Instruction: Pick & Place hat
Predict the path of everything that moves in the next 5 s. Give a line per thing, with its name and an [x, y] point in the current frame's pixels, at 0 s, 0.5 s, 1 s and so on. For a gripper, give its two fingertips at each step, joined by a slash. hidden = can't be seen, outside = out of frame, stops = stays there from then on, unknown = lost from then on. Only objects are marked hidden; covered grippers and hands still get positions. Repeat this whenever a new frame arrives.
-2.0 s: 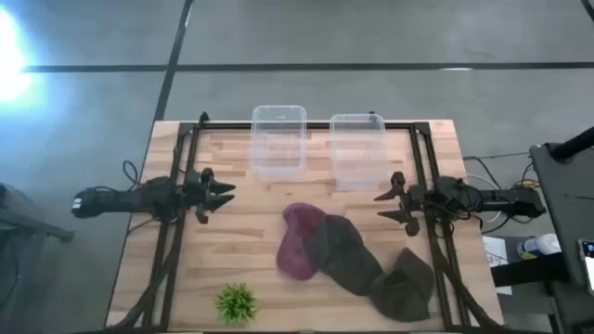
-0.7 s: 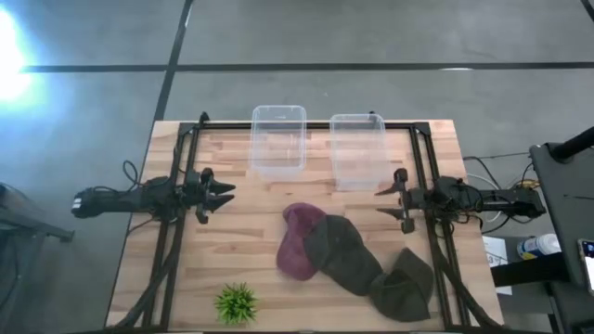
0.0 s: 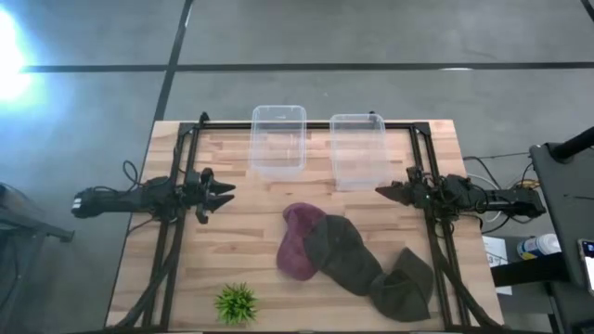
black cap: [403, 288] [403, 288] [403, 288] [403, 288] [403, 288] [402, 288] [400, 274] [390, 208] [381, 141] [370, 129] [358, 153]
dark gray cap: [343, 254] [343, 254] [343, 254] [343, 254] [343, 254] [343, 254] [342, 252] [339, 244] [336, 236] stops
robot's right gripper: [380, 189]/[375, 189] [386, 187]/[379, 188] [383, 240]/[384, 233] [394, 251]/[383, 238] [409, 269]/[396, 254] [409, 271]/[399, 258] [412, 261]/[411, 260] [406, 226]/[406, 226] [399, 142]/[399, 142] [378, 151]/[379, 151] [368, 141]/[376, 137]

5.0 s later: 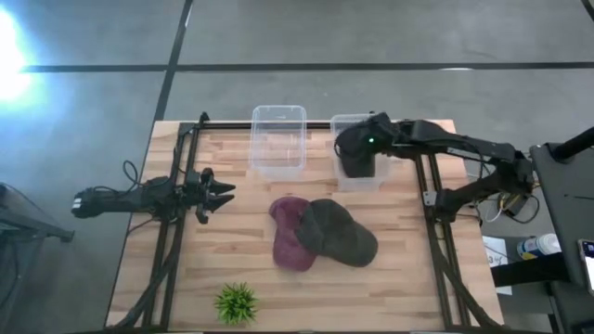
dark gray cap: [335, 233] [335, 233] [335, 233] [335, 233] [328, 228] [318, 224] [312, 219] [305, 214] [305, 206] [330, 182] [354, 158]
maroon cap: [295, 233] [295, 233] [295, 233] [295, 233] [290, 231] [280, 230] [275, 229] [269, 229] stops
robot's right gripper: [368, 141]/[376, 137] [360, 202]/[367, 195] [375, 236]/[384, 232] [376, 250]/[385, 250] [364, 242]/[372, 244] [352, 233]/[358, 234] [344, 226]/[348, 227] [336, 220]/[336, 220] [341, 206]/[341, 206] [399, 137]/[399, 137] [397, 153]/[397, 153]

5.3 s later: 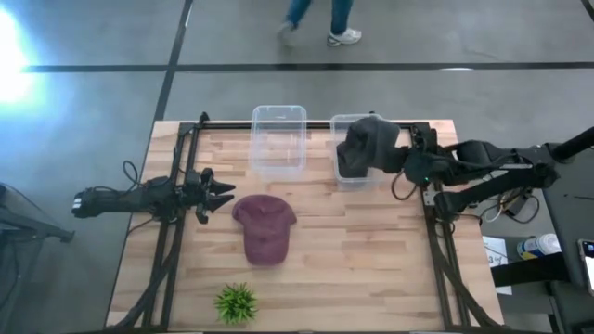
dark gray cap: [369, 144] [361, 145] [354, 146] stops
robot's left gripper: [234, 187]/[233, 195] [234, 187]/[233, 195] [234, 187]/[233, 195] [231, 185]/[227, 186] [234, 180]/[231, 179] [244, 192]/[246, 200] [251, 207]/[252, 217] [246, 225]/[249, 233] [259, 233]/[263, 240] [246, 224]/[246, 234] [243, 238]/[243, 248]
robot's right gripper: [391, 149]/[391, 149] [368, 143]/[368, 143] [355, 143]/[359, 143] [341, 132]/[349, 127] [319, 172]/[325, 167] [303, 208]/[310, 204] [294, 227]/[301, 222] [290, 249]/[296, 244] [318, 265]/[325, 260] [293, 275]/[299, 274] [272, 272]/[279, 273]

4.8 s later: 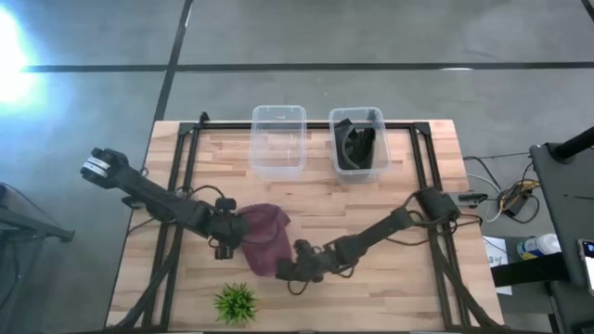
maroon cap: [264, 238] [269, 238] [280, 222] [307, 148] [295, 146] [283, 145] [274, 144] stops
robot's left gripper: [240, 228]/[240, 238] [251, 244]/[250, 254] [263, 244]/[262, 255] [241, 189]/[242, 200] [233, 173]/[237, 183] [232, 173]/[236, 184] [227, 180]/[228, 190] [206, 169]/[208, 176] [207, 174]/[206, 182] [192, 158]/[189, 166] [200, 163]/[199, 173]
robot's right gripper: [277, 277]/[284, 278] [277, 258]/[284, 260] [284, 239]/[284, 239] [314, 176]/[314, 176] [298, 140]/[298, 140] [287, 133]/[295, 127] [318, 168]/[324, 158] [374, 168]/[379, 162] [371, 178]/[373, 171] [366, 189]/[369, 181] [365, 195]/[368, 188]

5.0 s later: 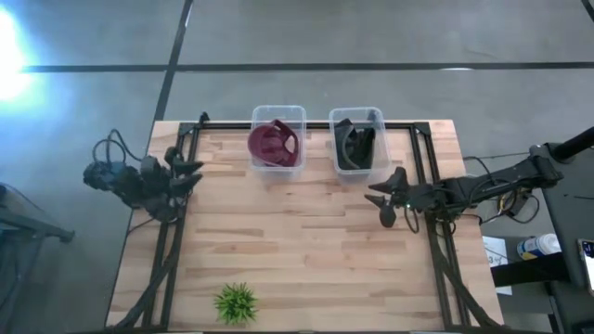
robot's left gripper: [200, 163]/[199, 173] [223, 169]/[225, 179] [231, 182]/[232, 191] [233, 189]/[233, 199] stops
robot's right gripper: [365, 195]/[368, 188] [367, 200]/[370, 192] [369, 202]/[372, 194] [369, 202]/[372, 194] [369, 202]/[372, 194] [369, 201]/[372, 194] [378, 201]/[378, 192] [377, 204]/[377, 194] stops

